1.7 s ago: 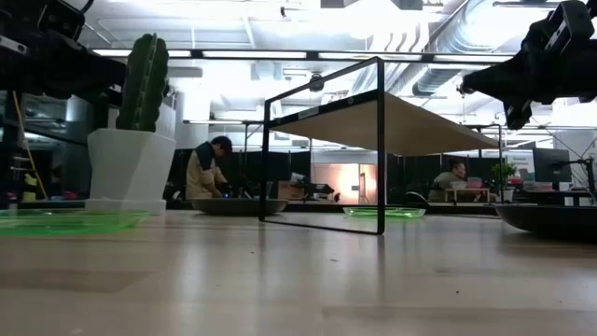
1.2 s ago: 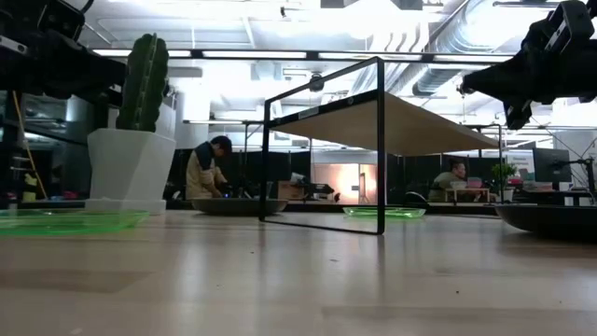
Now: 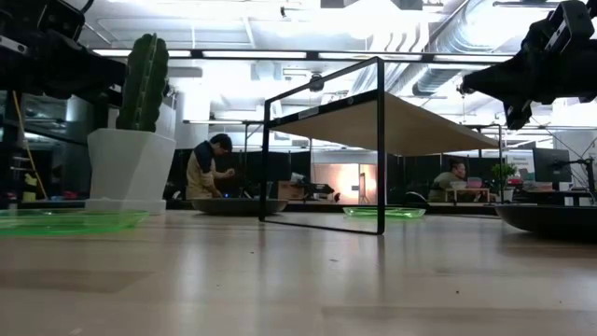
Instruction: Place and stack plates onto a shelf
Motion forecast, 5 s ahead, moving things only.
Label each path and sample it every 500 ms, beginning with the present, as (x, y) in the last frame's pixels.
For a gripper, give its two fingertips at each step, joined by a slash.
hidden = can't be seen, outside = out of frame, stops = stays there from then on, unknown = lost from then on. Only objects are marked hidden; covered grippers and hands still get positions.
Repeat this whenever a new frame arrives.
robot's left gripper: (128, 73)/(128, 73) (130, 67)/(129, 67) (131, 60)/(130, 60) (152, 41)/(150, 40) (217, 69)/(216, 63) (229, 139)/(229, 140) (239, 192)/(236, 196) (239, 194)/(237, 198) (234, 187)/(232, 187) (237, 197)/(236, 197) (233, 208)/(232, 210)

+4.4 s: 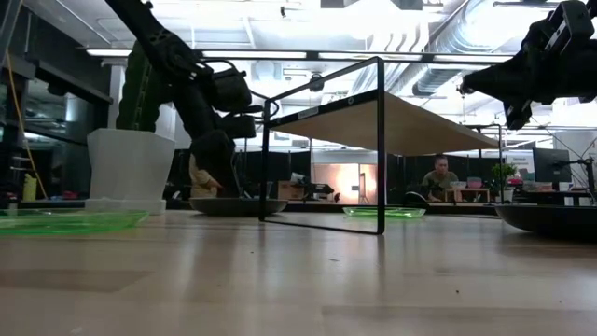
dark round plate: (239, 206) (239, 206) (238, 198) (249, 143) (302, 84) (384, 98) (416, 104) (425, 114) stops
robot's left gripper: (238, 195)/(236, 195) (234, 208)/(233, 209) (231, 206)/(231, 206) (240, 139)/(240, 139) (305, 50)/(305, 50) (375, 105)/(375, 105) (399, 112)/(399, 113) (399, 111)/(399, 114) (397, 91)/(398, 97) (387, 74)/(387, 78) outside

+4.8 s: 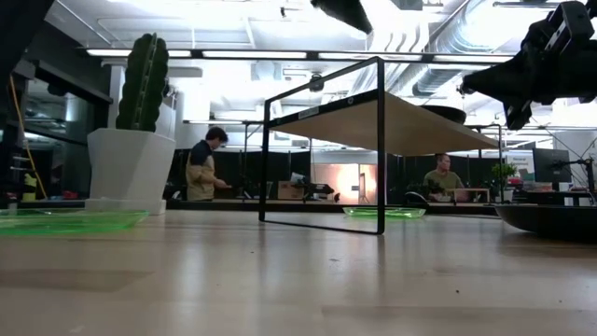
dark round plate: (425, 116) (425, 116) (425, 116) (425, 116) (425, 116) (425, 116) (425, 116) (425, 116) (425, 116) (444, 119) (447, 119)
robot's left gripper: (366, 30)/(367, 28) outside outside outside outside outside outside stops
robot's right gripper: (464, 83)/(464, 83) (463, 86)/(463, 86) (463, 87)/(463, 87) (472, 25)/(472, 25) outside (405, 87)/(405, 87) (411, 125)/(411, 125) (411, 129)/(411, 129) (432, 133)/(433, 133) (459, 133)/(459, 133) (445, 122)/(445, 122)

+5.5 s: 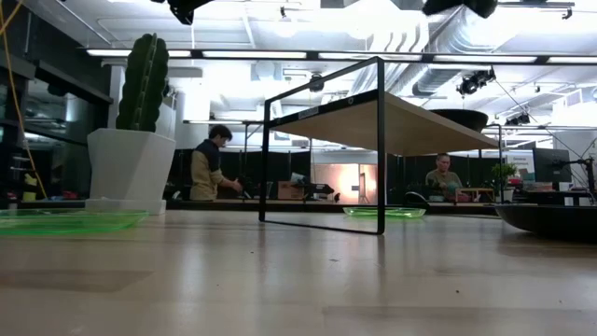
black round plate: (573, 221) (573, 221) (573, 221) (573, 221) (573, 221) (573, 221) (575, 210) (565, 151) (531, 49) (415, 10) (418, 63)
robot's right gripper: (425, 15)/(425, 15) outside (594, 90)/(591, 103) outside outside outside outside outside outside outside (412, 50)/(412, 50)

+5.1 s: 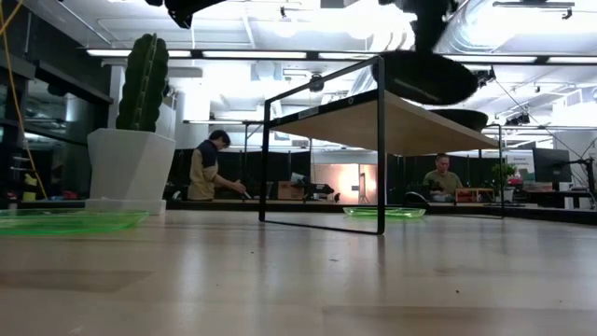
black round plate: (425, 77) (434, 105) (438, 110) (440, 112) stops
robot's left gripper: outside outside outside outside outside outside outside outside outside (87, 4)/outside outside
robot's right gripper: (420, 69)/(420, 69) (430, 103)/(430, 103) (431, 105)/(431, 105) (436, 107)/(438, 103) (423, 76)/(427, 75) (430, 12)/(429, 25) (471, 4)/(465, 22) (504, 74)/(502, 81) (483, 23)/(474, 53) outside/(450, 19) (449, 7)/(442, 30)

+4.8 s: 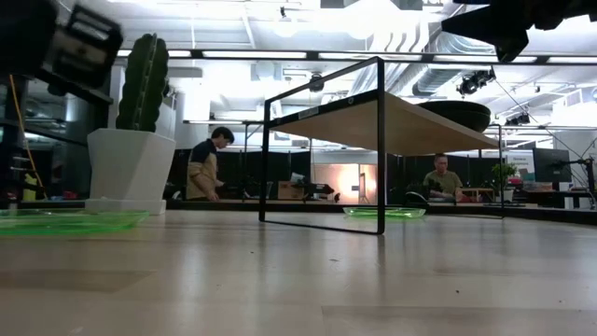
dark gray round plate: hidden hidden hidden hidden hidden hidden (320, 10) (392, 56) (419, 79) (429, 94) (432, 109)
robot's left gripper: outside outside outside outside (27, 80)/(26, 80) outside (316, 5)/(316, 5) (365, 59)/(365, 59) (380, 90)/(380, 90) (380, 94)/(382, 93) (378, 96)/(384, 93)
robot's right gripper: outside/(445, 25) (448, 13)/(441, 35) (448, 15)/(441, 37) (448, 16)/(441, 37) (449, 19)/(442, 40) (448, 16)/(441, 38) (451, 12)/(443, 35) (452, 12)/(443, 35) stops

